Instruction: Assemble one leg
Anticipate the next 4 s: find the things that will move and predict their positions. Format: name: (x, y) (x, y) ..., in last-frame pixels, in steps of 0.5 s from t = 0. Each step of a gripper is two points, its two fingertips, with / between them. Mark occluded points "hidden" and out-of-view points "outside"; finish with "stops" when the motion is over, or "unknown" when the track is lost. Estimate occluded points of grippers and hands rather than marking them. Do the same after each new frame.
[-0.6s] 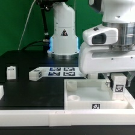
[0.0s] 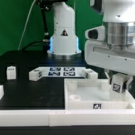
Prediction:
white table leg with markers: (118, 86) (118, 87) (118, 87) (118, 88) (118, 88) (118, 88) (118, 88) (113, 88) (105, 87)
white square tabletop: (96, 95) (96, 95) (96, 96) (96, 96) (96, 96) (96, 96) (95, 96) (92, 95) (86, 93)
gripper: (115, 85)/(125, 88) (112, 83)/(132, 90) (110, 85)/outside (108, 89)/(130, 85) (109, 90)/(126, 84) (114, 88)/(121, 86) (112, 88)/(123, 87) (108, 86)/(118, 88) (98, 84)/(112, 89)

